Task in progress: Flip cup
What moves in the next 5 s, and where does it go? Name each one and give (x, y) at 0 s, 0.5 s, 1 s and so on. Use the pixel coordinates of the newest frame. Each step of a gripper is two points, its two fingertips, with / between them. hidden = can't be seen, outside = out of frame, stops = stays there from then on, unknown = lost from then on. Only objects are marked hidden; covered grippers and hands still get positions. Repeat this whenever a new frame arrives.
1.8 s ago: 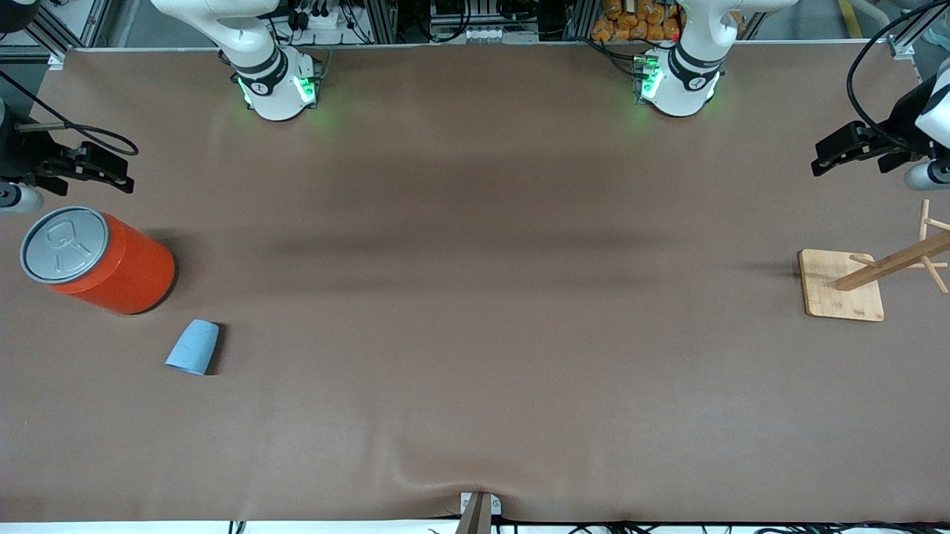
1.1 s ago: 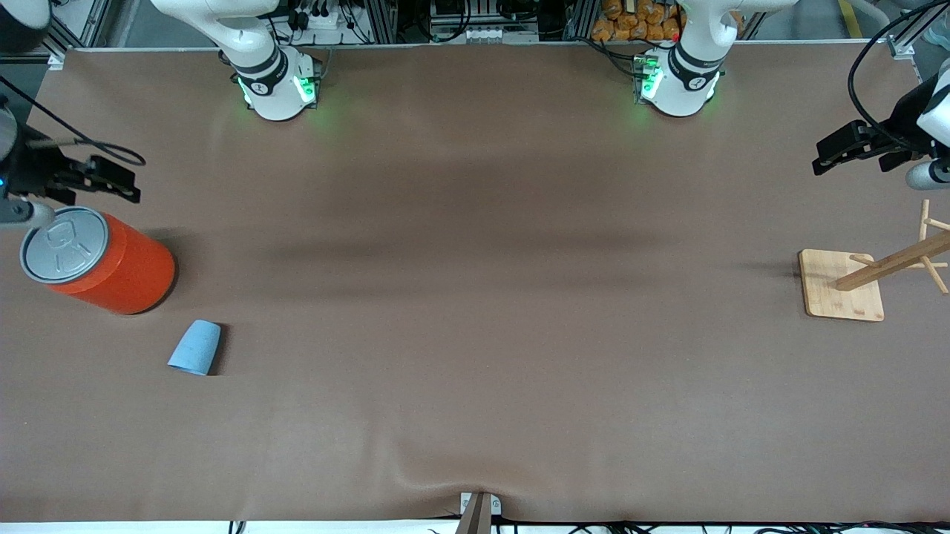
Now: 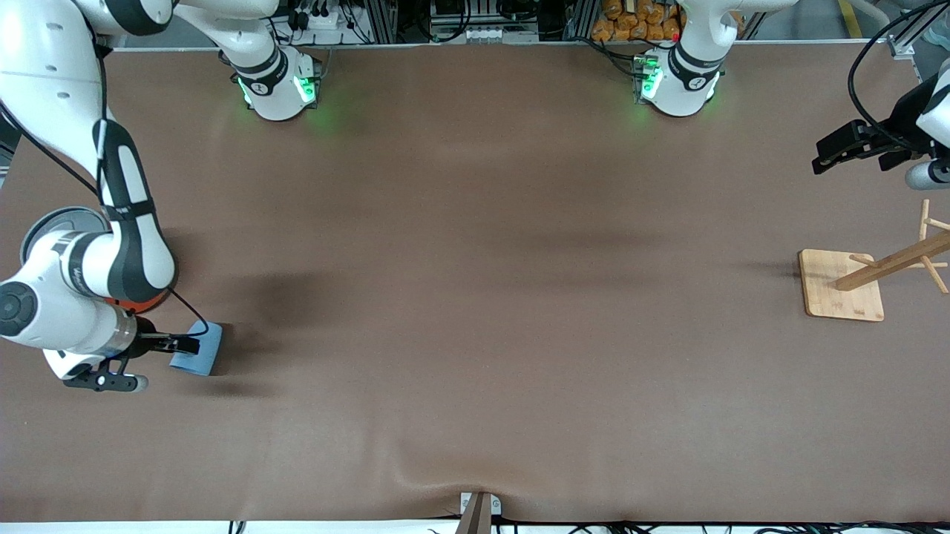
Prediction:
light blue cup: (196, 347) (198, 348) (203, 354) (243, 354) (340, 324) (443, 282) (448, 285) stops
robot's left gripper: (817, 170)/(878, 165) (813, 173)/(874, 169) (815, 173)/(875, 169) (815, 174)/(875, 169) (814, 174)/(875, 170) (812, 175)/(872, 171) (810, 176)/(870, 172) (808, 176)/(867, 173) (788, 182)/(844, 180) (733, 210)/(786, 206) (649, 246)/(694, 242)
robot's right gripper: (152, 345)/(193, 349) (179, 348)/(217, 351) (188, 352)/(219, 351) (202, 366)/(233, 344) (343, 337)/(357, 304) (442, 295)/(444, 264) (447, 308)/(447, 272) (446, 305)/(446, 268) (403, 311)/(412, 269) (253, 335)/(282, 293) (149, 293)/(193, 253)

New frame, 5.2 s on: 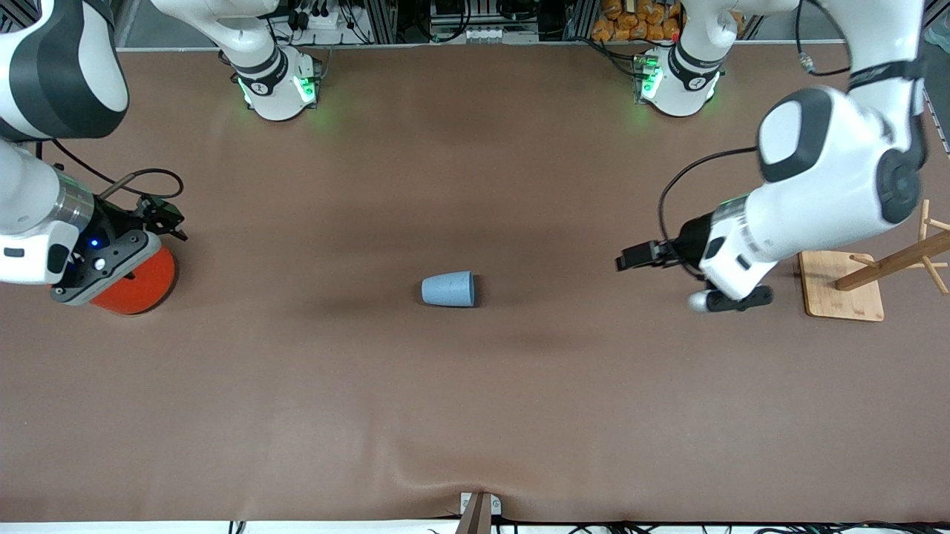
light blue cup: (448, 289) (448, 289) (448, 289) (448, 289) (448, 289) (448, 289) (448, 289) (446, 292) (447, 293) (501, 288) (604, 285)
robot's left gripper: (619, 266)/(660, 262) (540, 292)/(571, 292) (508, 299)/(526, 306) (484, 289)/(496, 297) (468, 279)/(480, 286) (466, 280)/(477, 285) (446, 280)/(455, 284) (450, 287)/(451, 288) (451, 291)/(452, 291) (490, 281)/(492, 281) (619, 286)/(621, 286)
robot's right gripper: (133, 273)/(180, 237) (107, 245)/(163, 226) (72, 233)/(131, 226) (60, 194)/(119, 193) stops

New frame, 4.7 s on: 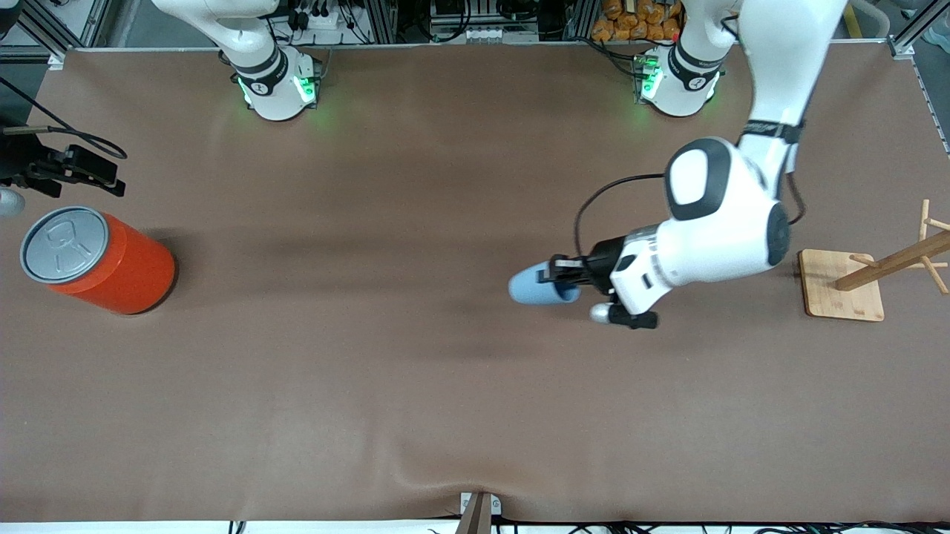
light blue cup: (543, 285) (664, 285) (706, 283) (701, 281) stops
robot's left gripper: (542, 279)/(544, 279) (668, 270)/(671, 271) (695, 274)/(697, 275) (682, 272)/(689, 272) (686, 270)/(725, 274) (720, 261)/(774, 266) (755, 270)/(812, 272) (798, 257)/(858, 256) (850, 196)/(918, 193) (859, 193)/(926, 189) (851, 190)/(916, 186)

